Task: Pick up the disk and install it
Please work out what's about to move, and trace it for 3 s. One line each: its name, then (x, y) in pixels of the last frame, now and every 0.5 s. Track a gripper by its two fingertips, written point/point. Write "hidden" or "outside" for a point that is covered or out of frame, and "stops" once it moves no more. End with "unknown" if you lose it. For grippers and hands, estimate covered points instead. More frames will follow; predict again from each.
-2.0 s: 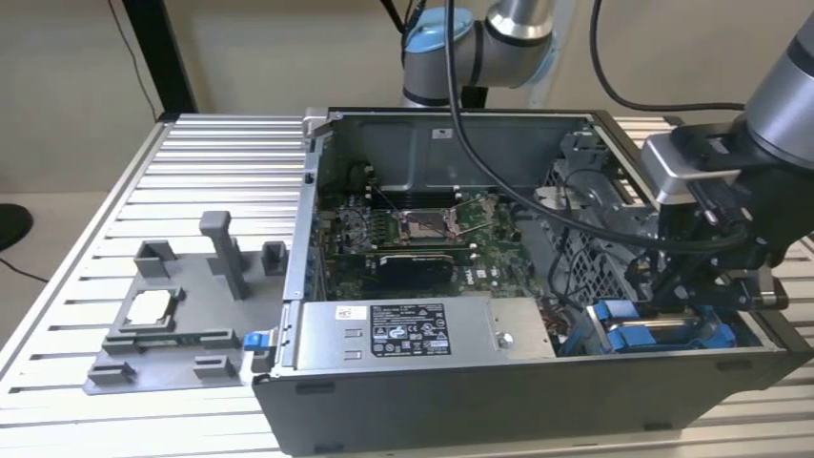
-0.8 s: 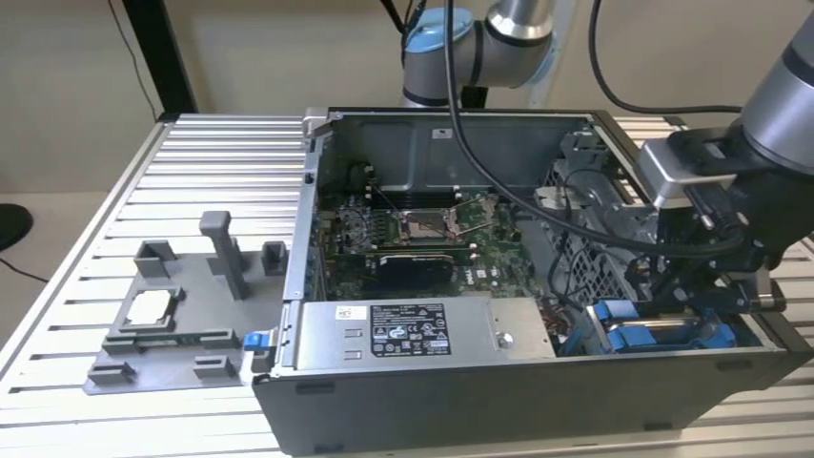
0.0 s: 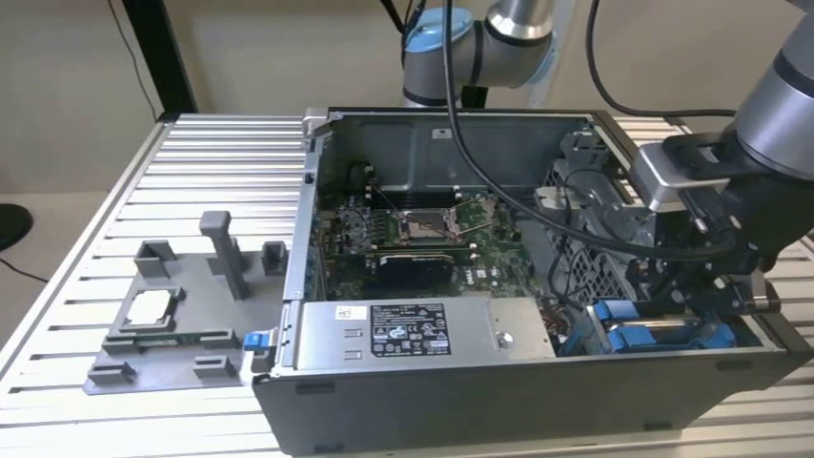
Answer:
gripper: (668, 294)/(668, 294) (664, 298)/(664, 298) (664, 298)/(664, 298) (652, 253)/(694, 331) (663, 237)/(708, 316) (672, 224)/(720, 305) (687, 270)/(687, 270)

